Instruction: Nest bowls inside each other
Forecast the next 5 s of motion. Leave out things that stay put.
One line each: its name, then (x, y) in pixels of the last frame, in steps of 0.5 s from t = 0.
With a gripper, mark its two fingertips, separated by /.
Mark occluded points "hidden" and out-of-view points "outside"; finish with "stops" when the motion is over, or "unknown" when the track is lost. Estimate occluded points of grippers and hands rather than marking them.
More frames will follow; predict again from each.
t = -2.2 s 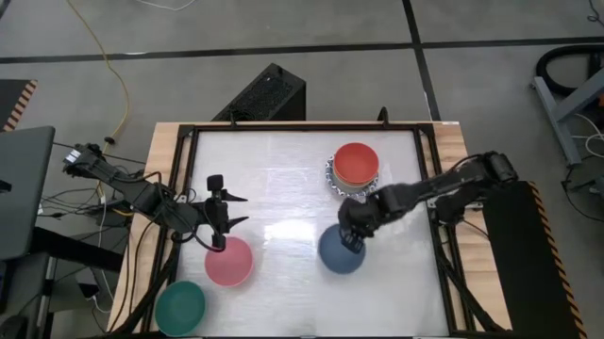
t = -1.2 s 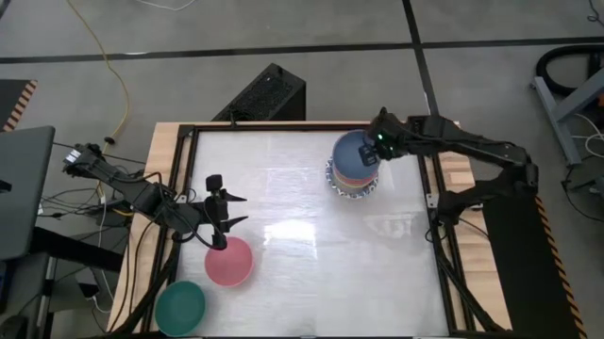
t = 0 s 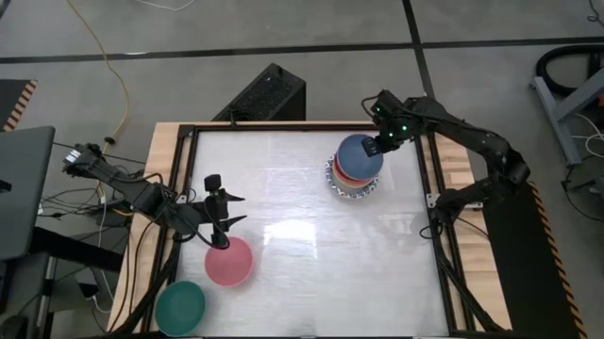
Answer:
robot's right gripper: (377, 151)/(377, 150) (375, 149)/(376, 149) (372, 156)/(372, 156) (373, 156)/(374, 155) (368, 157)/(371, 156) (367, 160)/(373, 156) (371, 154)/(377, 150) (373, 128)/(378, 125) (363, 134)/(363, 134) (365, 142)/(365, 142) (359, 140)/(359, 139)

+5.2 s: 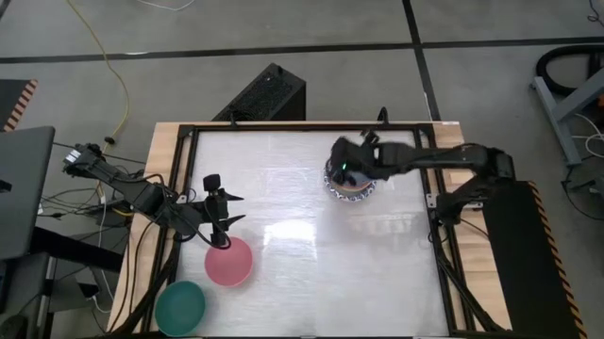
robot's left gripper: (244, 200)/(246, 214) (244, 200)/(245, 214) (244, 200)/(245, 214) (244, 199)/(245, 214) (244, 200)/(246, 215) (237, 225)/(237, 239) (230, 236)/(234, 247) (228, 230)/(232, 242) (222, 220)/(226, 232) (223, 225)/(225, 238) (225, 226)/(227, 239)
robot's right gripper: (343, 148)/(343, 148) (334, 162)/(335, 161) (333, 165)/(334, 164) (332, 165)/(332, 165) (296, 195)/(296, 195) (308, 270)/(308, 270) (330, 280)/(330, 280) stops

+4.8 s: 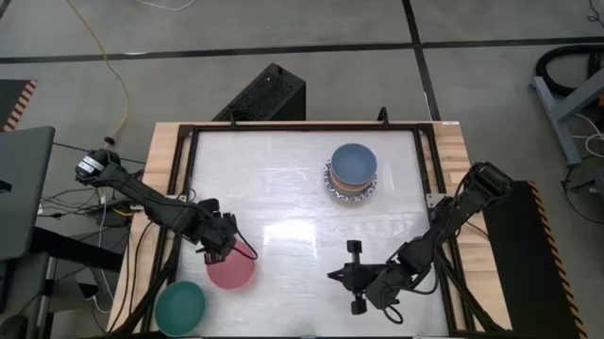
pink bowl: (230, 265) (231, 265) (231, 264) (233, 256) (251, 239) (271, 220) (292, 202) (307, 186) (318, 173) (318, 165) (318, 158)
robot's left gripper: (222, 227)/(224, 240) (227, 231)/(230, 244) (223, 237)/(225, 249) (225, 239)/(225, 239) (250, 212)/(250, 212) (261, 182)/(261, 182) (281, 184)/(281, 184) (292, 162)/(292, 162) (301, 157)/(301, 157) (300, 153)/(300, 153) (294, 146)/(294, 146)
robot's right gripper: (329, 277)/(329, 277) (330, 277)/(330, 277) (331, 277)/(331, 277) (330, 275)/(330, 274) (331, 246)/(331, 246) (337, 223)/(337, 222) (331, 212)/(334, 209) (335, 207)/(338, 204) (334, 200)/(342, 195) (330, 180)/(343, 173) (331, 169)/(343, 164)

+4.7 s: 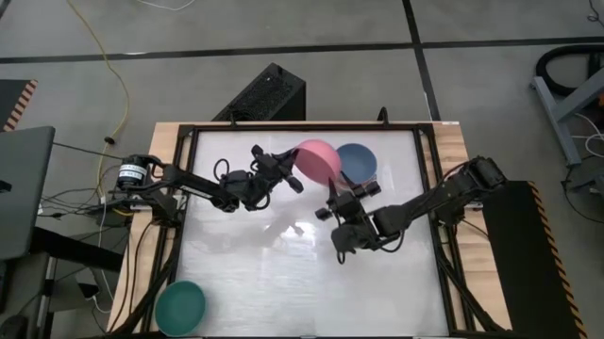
pink bowl: (318, 162) (317, 155) (317, 154) (316, 157) (320, 160) (340, 158) (360, 155) (360, 157) (357, 157) stops
robot's left gripper: (296, 148)/(296, 148) (294, 144)/(294, 144) (296, 147)/(297, 147) (297, 152)/(306, 161) (297, 157)/(308, 169) (309, 173)/(317, 187) (314, 196)/(318, 212) (292, 209)/(290, 227) (261, 204)/(259, 221) (252, 205)/(251, 222) (247, 208)/(246, 224)
robot's right gripper: (331, 177)/(343, 171) (332, 164)/(343, 159) (338, 158)/(339, 158) (336, 159)/(336, 158) (341, 145)/(341, 145) (374, 142)/(374, 142) (373, 147)/(374, 147) stops

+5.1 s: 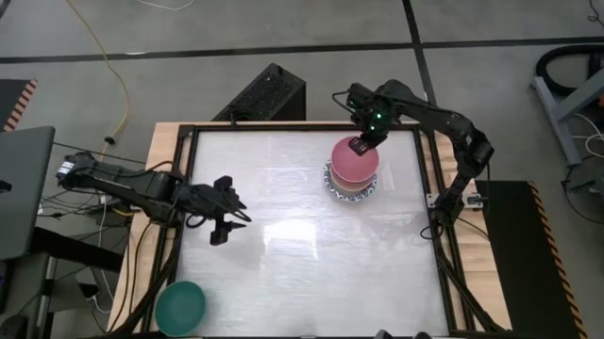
robot's left gripper: (247, 209)/(246, 225) (245, 216)/(243, 232) (243, 220)/(240, 236) (243, 220)/(241, 237) (242, 222)/(240, 238) (241, 226)/(238, 242) (238, 228)/(235, 244) (235, 234)/(232, 250) (227, 243)/(223, 259) (208, 276)/(204, 292) (202, 278)/(196, 294)
robot's right gripper: (371, 149)/(371, 149) (371, 148)/(371, 148) (371, 151)/(371, 151) (370, 151)/(370, 151) (369, 154)/(371, 152) (365, 156)/(371, 151) (364, 147)/(369, 142) (360, 148)/(365, 143) (364, 144)/(368, 138) (366, 141)/(371, 136) (362, 142)/(366, 136)

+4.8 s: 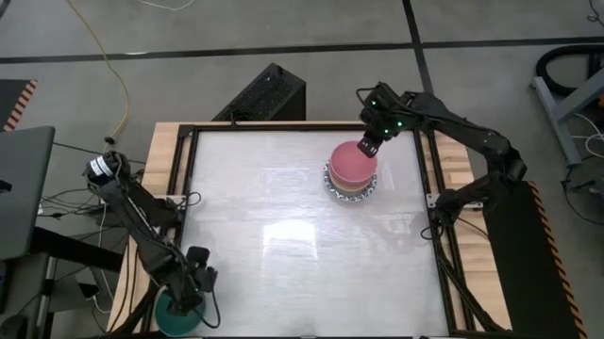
green bowl: (180, 308) (180, 308) (180, 309) (200, 305) (222, 291) (246, 273) (265, 259) (282, 248) (298, 237) (315, 217) (319, 183)
robot's left gripper: (202, 280)/(196, 297) (199, 279)/(195, 291) (193, 286)/(193, 286) (203, 278)/(203, 278) (222, 262)/(222, 262) (241, 248)/(241, 248) (257, 229)/(257, 229) (274, 205)/(274, 206) (284, 202)/(284, 202) (309, 195)/(309, 195) (303, 155)/(303, 155)
robot's right gripper: (364, 142)/(368, 137) (360, 142)/(364, 136) (360, 142)/(364, 136) (360, 142)/(364, 136) (361, 140)/(366, 135) (368, 130)/(374, 125) (366, 119)/(372, 114) (343, 112)/(349, 105) (364, 134)/(369, 126) (371, 183)/(374, 175) (372, 175)/(379, 169)

